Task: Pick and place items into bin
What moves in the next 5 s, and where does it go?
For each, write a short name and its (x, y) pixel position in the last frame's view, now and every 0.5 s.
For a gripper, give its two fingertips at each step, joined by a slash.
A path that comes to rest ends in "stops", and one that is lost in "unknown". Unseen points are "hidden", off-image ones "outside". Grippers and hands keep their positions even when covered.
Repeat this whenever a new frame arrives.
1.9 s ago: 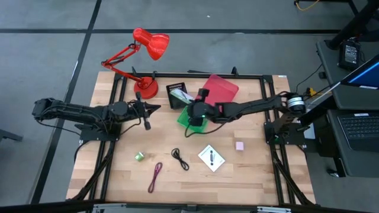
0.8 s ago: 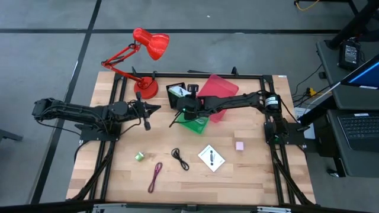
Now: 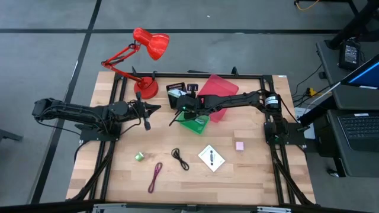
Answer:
robot's left gripper: (161, 106)/(161, 106) (161, 106)/(161, 106) (161, 106)/(161, 106) (161, 106)/(161, 106) (161, 106)/(161, 106) (161, 106)/(161, 106) (161, 106)/(161, 106) (161, 107)/(161, 107) (162, 113)/(162, 113) (163, 119)/(163, 120) (164, 126)/(164, 127)
robot's right gripper: (185, 98)/(186, 97) (184, 100)/(185, 98) (184, 100)/(184, 98) (185, 98)/(185, 96) (184, 96)/(184, 96) (183, 99)/(184, 92) (183, 99)/(184, 91) (184, 99)/(184, 98) (185, 104)/(185, 104) (198, 110)/(198, 110) (204, 116)/(204, 116)

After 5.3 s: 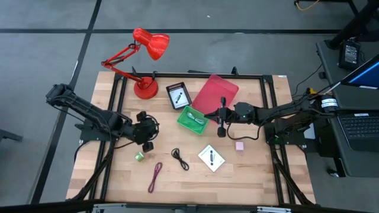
robot's left gripper: (159, 132)/(159, 132) (148, 152)/(148, 152) (140, 166)/(140, 166) (137, 163)/(138, 164) (135, 160)/(140, 165) (132, 157)/(137, 163) (135, 155)/(139, 161) (137, 153)/(141, 159) (135, 154)/(140, 160) stops

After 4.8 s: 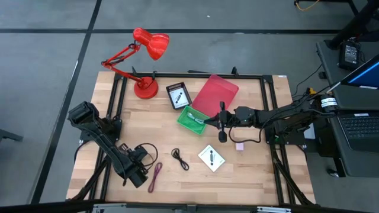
green charger plug: hidden hidden hidden hidden hidden hidden hidden hidden (157, 144) (164, 142) (172, 139)
robot's left gripper: (132, 156)/(138, 162) (135, 155)/(140, 161) (136, 155)/(141, 162) (135, 153)/(140, 160) (141, 152)/(145, 158) (142, 149)/(148, 155) (143, 150)/(147, 155) (143, 150)/(147, 155) (151, 142)/(154, 148) (161, 140)/(163, 146) (174, 137)/(175, 144)
robot's right gripper: (204, 122)/(204, 122) (204, 123)/(204, 123) (204, 123)/(204, 123) (204, 123)/(204, 123) (204, 123)/(204, 123) (204, 123)/(204, 123) (204, 123)/(204, 123) (204, 124)/(204, 124) (200, 123)/(200, 123) (200, 129)/(200, 129) (198, 134)/(198, 134)

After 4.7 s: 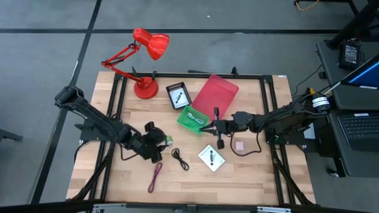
green charger plug: (168, 140) (175, 139) (179, 140) (178, 142) (178, 144) (178, 145) (179, 146) (180, 146) (181, 147) (189, 140) (198, 134)
robot's left gripper: (166, 138)/(168, 145) (176, 136)/(177, 143) (178, 137)/(178, 144) (177, 140)/(176, 146) (177, 140)/(177, 146) (178, 141)/(177, 148) (179, 142)/(177, 148) (179, 141)/(177, 149) (175, 139)/(173, 146) (172, 134)/(171, 139) (174, 140)/(174, 140)
robot's right gripper: (199, 130)/(199, 130) (198, 138)/(197, 136) (186, 140)/(184, 133) (185, 145)/(181, 137) (183, 149)/(180, 141) (180, 150)/(176, 143) (180, 149)/(177, 143) (180, 148)/(177, 144) (181, 147)/(180, 143) (188, 139)/(187, 134) (198, 136)/(198, 130)

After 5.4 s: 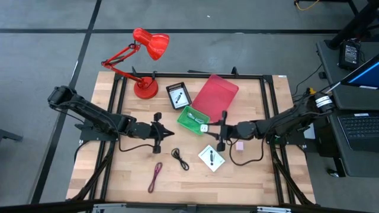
green charger plug: (204, 128) (213, 112) (213, 101) (216, 102) (214, 102) (213, 103) (212, 104) stops
robot's right gripper: (204, 131)/(204, 126) (211, 115)/(214, 110) (212, 103)/(215, 100) (214, 104)/(217, 101) (212, 104)/(215, 101) (212, 106)/(215, 102) (211, 105)/(215, 101) (210, 106)/(215, 100) (210, 103)/(213, 98) (205, 110)/(206, 110) (203, 118)/(203, 118)

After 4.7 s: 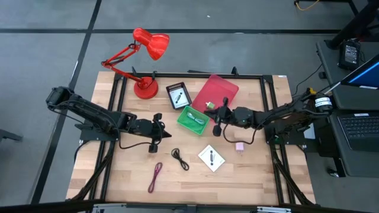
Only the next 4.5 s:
robot's left gripper: (171, 136)/(171, 137) (172, 142)/(171, 142) (168, 154)/(168, 154) (163, 169)/(163, 169) (153, 183)/(153, 183) (154, 179)/(154, 179) (153, 177)/(153, 177) (154, 175)/(155, 175) (154, 171)/(157, 175) (154, 175)/(157, 179)
robot's right gripper: (204, 112)/(204, 112) (203, 127)/(203, 127) (206, 139)/(206, 139) (206, 139)/(206, 139) (207, 141)/(207, 141) (208, 144)/(208, 144) stops

